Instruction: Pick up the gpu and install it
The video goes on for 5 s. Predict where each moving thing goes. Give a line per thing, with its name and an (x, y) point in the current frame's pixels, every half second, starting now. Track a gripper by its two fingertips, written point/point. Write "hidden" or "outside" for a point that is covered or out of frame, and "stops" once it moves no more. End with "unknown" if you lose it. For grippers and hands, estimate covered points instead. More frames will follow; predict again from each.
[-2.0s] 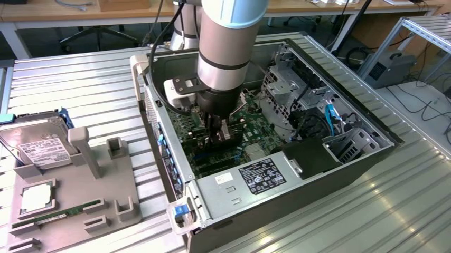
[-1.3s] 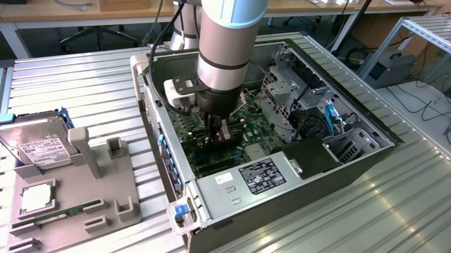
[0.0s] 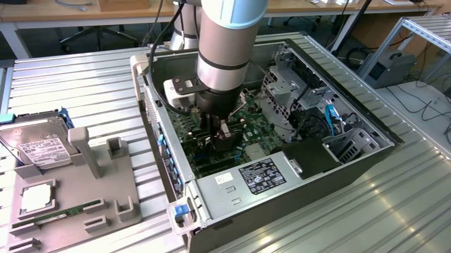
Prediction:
black robot gripper: (223, 149)/(216, 134) (223, 145)/(216, 129) (224, 141)/(216, 125) (224, 138)/(216, 122) (226, 137)/(217, 122) (228, 137)/(220, 122) (230, 137)/(221, 121) (231, 136)/(223, 121) stops

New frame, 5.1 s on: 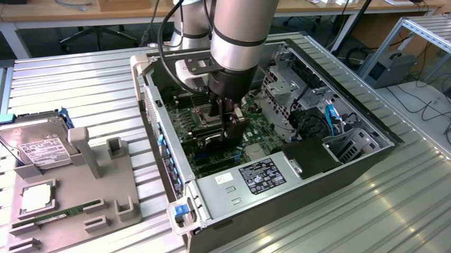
black robot gripper: (234, 136)/(225, 120) (234, 132)/(225, 116) (235, 129)/(225, 114) (235, 129)/(225, 114) (234, 128)/(226, 115) (232, 125)/(227, 117) (229, 122)/(228, 119) (228, 122)/(227, 119) (226, 122)/(225, 119) stops

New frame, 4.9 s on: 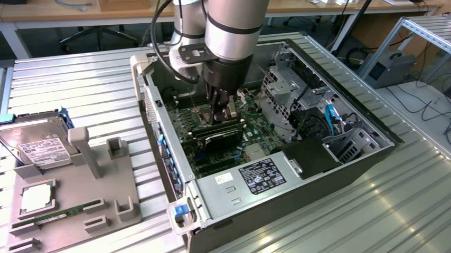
black robot gripper: (223, 122)/(223, 119) (222, 125)/(222, 123) (222, 127)/(221, 125) (222, 129)/(221, 127) (221, 130)/(221, 128) (221, 132)/(221, 130) stops

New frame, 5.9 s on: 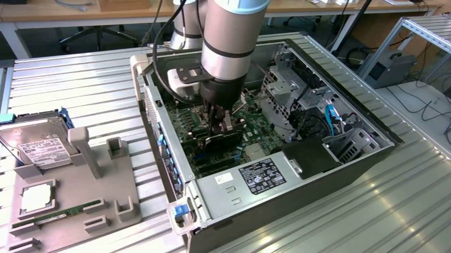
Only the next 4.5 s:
black robot gripper: (219, 136)/(218, 134) (219, 136)/(218, 134) (219, 135)/(218, 133) (219, 132)/(218, 130) (220, 128)/(219, 126) (221, 124)/(220, 122) (222, 119)/(221, 117) (223, 115)/(222, 113) (227, 114)/(226, 112) (230, 113)/(229, 111)

